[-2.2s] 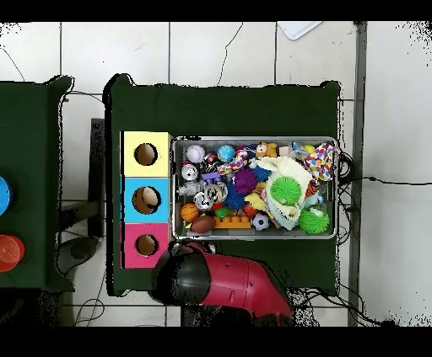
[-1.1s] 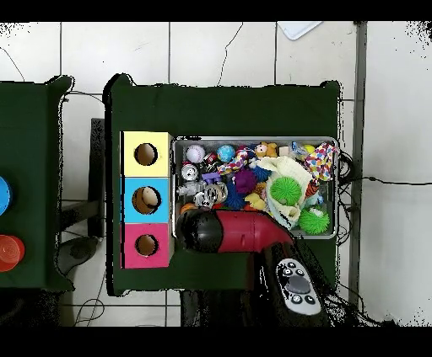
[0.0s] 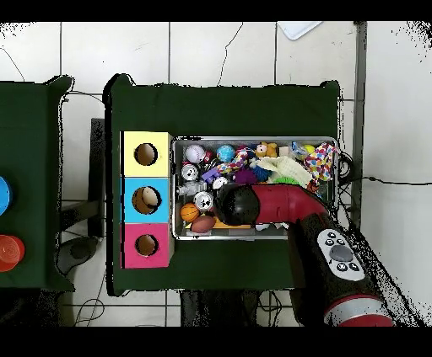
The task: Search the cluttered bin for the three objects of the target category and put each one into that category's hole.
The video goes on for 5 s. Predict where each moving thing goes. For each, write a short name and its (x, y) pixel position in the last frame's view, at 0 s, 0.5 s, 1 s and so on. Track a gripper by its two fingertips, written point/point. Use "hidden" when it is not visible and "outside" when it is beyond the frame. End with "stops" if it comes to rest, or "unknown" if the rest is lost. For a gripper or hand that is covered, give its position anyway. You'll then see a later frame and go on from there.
gripper: (226, 192)/(239, 190) (223, 183)/(236, 180) (222, 181)/(235, 178) (231, 178)/(244, 175) (246, 159)/(260, 156) (254, 139)/(268, 135) (258, 124)/(271, 118) (272, 125)/(283, 118) (290, 130)/(301, 123) (308, 139)/(320, 131) (316, 145)/(328, 137)

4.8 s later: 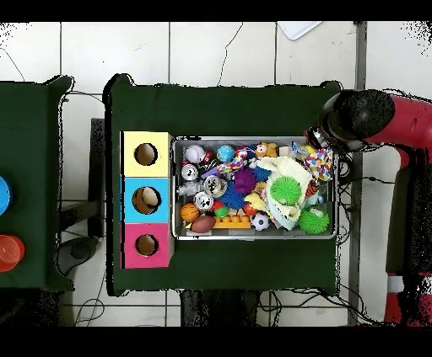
gripper: (317, 141)/(329, 133) (311, 151)/(323, 144) (299, 167)/(310, 159) (292, 168)/(302, 161) (293, 162)/(303, 155) (295, 162)/(305, 154) (295, 162)/(305, 154) (296, 161)/(306, 154) (296, 160)/(307, 152) (293, 153)/(303, 145) (288, 145)/(298, 138)

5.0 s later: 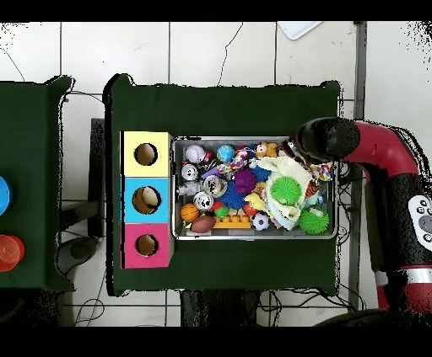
clear plastic bottle with blue label: hidden hidden (298, 150) (298, 150) (298, 150) (298, 150) (298, 150) (298, 150) (298, 152) (297, 158) (294, 171)
gripper: (288, 145)/(298, 138) (283, 141)/(293, 134) (286, 137)/(296, 129) (289, 134)/(300, 126) (294, 137)/(305, 129) (298, 146)/(309, 138) (297, 149)/(308, 142) (296, 150)/(306, 143) (297, 149)/(305, 143) (297, 155)/(305, 149) (294, 173)/(302, 164)

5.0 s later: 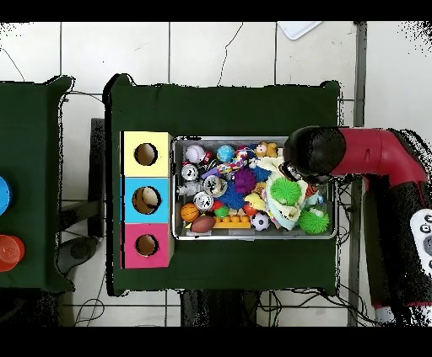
gripper: (295, 170)/(304, 163) (271, 183)/(281, 174) (217, 195)/(227, 189) (179, 222)/(190, 218) (152, 236)/(163, 233) (143, 242)/(154, 239) (141, 242)/(151, 240) (142, 236)/(150, 235) (143, 234)/(150, 232) (147, 222)/(153, 221) (146, 220)/(152, 219)

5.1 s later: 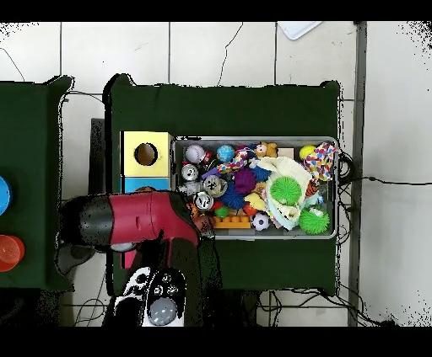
gripper: (146, 220)/(153, 219) (152, 207)/(159, 206) (157, 195)/(164, 194) (154, 192)/(160, 191) (141, 189)/(148, 189) (137, 190)/(151, 189) (141, 191)/(155, 190) (143, 188)/(157, 187) (183, 167)/(198, 169) (238, 164)/(254, 167) (259, 173)/(274, 176)

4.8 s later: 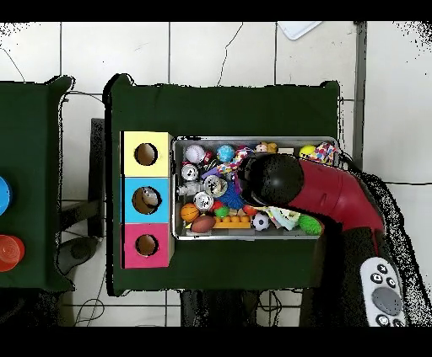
gripper: (256, 169)/(271, 173) (256, 181)/(270, 183) (254, 190)/(268, 190) (259, 189)/(273, 187) (261, 182)/(275, 180) (266, 190)/(279, 187) (266, 197)/(279, 194) (269, 197)/(278, 195) (272, 194)/(272, 194) (269, 191)/(269, 191) (241, 188)/(241, 188)

